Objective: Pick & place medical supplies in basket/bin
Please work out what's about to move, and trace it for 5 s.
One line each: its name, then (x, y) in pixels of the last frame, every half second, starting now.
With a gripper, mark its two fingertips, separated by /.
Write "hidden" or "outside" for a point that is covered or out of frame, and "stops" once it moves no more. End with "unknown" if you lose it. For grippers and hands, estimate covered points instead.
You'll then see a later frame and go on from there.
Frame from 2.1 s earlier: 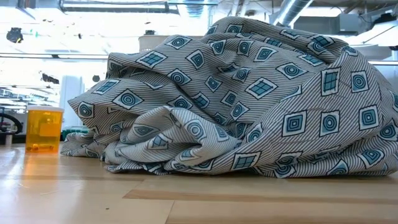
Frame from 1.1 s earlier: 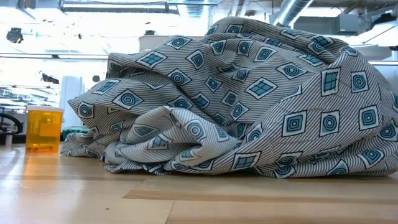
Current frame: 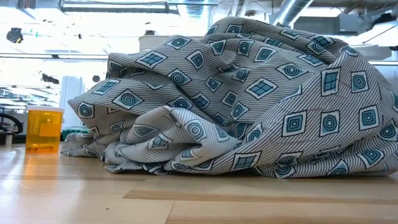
robot's right gripper: outside outside (386, 16)/outside (314, 45)/(327, 58) (317, 52)/(329, 64) (329, 65)/(340, 70) (328, 73)/(336, 76) (333, 93)/(345, 99) (311, 100)/(322, 101) (306, 98)/(321, 98) (317, 120)/(328, 122)

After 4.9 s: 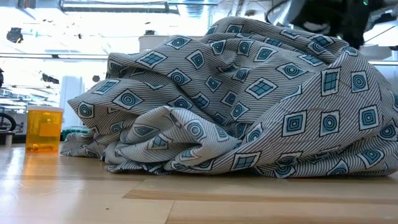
robot's right gripper: (311, 113)/(324, 115) (311, 124)/(320, 120) (306, 132)/(318, 130) (308, 140)/(319, 138) (313, 150)/(323, 150) (313, 150)/(322, 150) (311, 147)/(320, 149) (313, 148)/(322, 149) (315, 148)/(321, 149) (314, 147)/(320, 148) (311, 117)/(317, 123)

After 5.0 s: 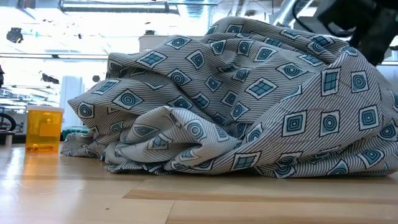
orange pill bottle with white cap: hidden (347, 48) (333, 2) hidden hidden hidden hidden hidden hidden hidden hidden
robot's right gripper: (311, 117)/(317, 123) (332, 45)/(340, 64) outside outside outside outside outside outside outside outside outside

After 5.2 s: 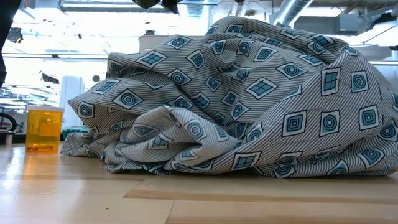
orange pill bottle with white cap: hidden hidden hidden hidden hidden hidden (160, 11) (147, 33) hidden hidden hidden
robot's left gripper: outside outside outside outside outside outside (156, 7)/outside (139, 33)/(145, 28) (123, 65)/(131, 61) (121, 91)/(130, 86) (125, 113)/(134, 110)

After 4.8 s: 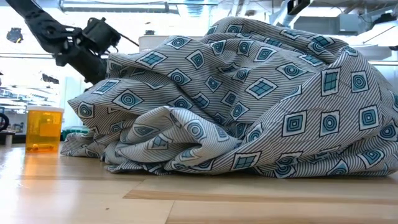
robot's left gripper: (126, 104)/(135, 101) (122, 118)/(132, 116) (121, 119)/(132, 116) (127, 113)/(139, 109) (126, 99)/(133, 93) (110, 75)/(107, 59) (90, 67)/(68, 45) (72, 97)/(53, 85) (63, 100)/(42, 89) (63, 113)/(44, 107) (57, 119)/(45, 115)

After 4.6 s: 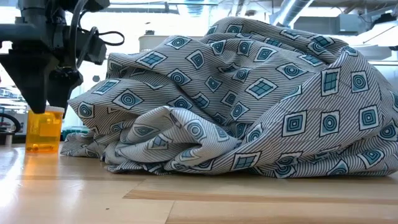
orange pill bottle with white cap: (44, 129) (48, 129) (53, 129) (68, 124) hidden hidden hidden hidden hidden hidden hidden
robot's left gripper: (61, 116)/(43, 110) (57, 119)/(45, 115) (60, 119)/(53, 116) (72, 118)/(71, 115) (93, 100)/(100, 95) (115, 91)/(126, 86) (131, 100)/(142, 96) (137, 115)/(148, 112) (138, 119)/(151, 115) (135, 91)/(147, 85) (123, 27)/(127, 6)

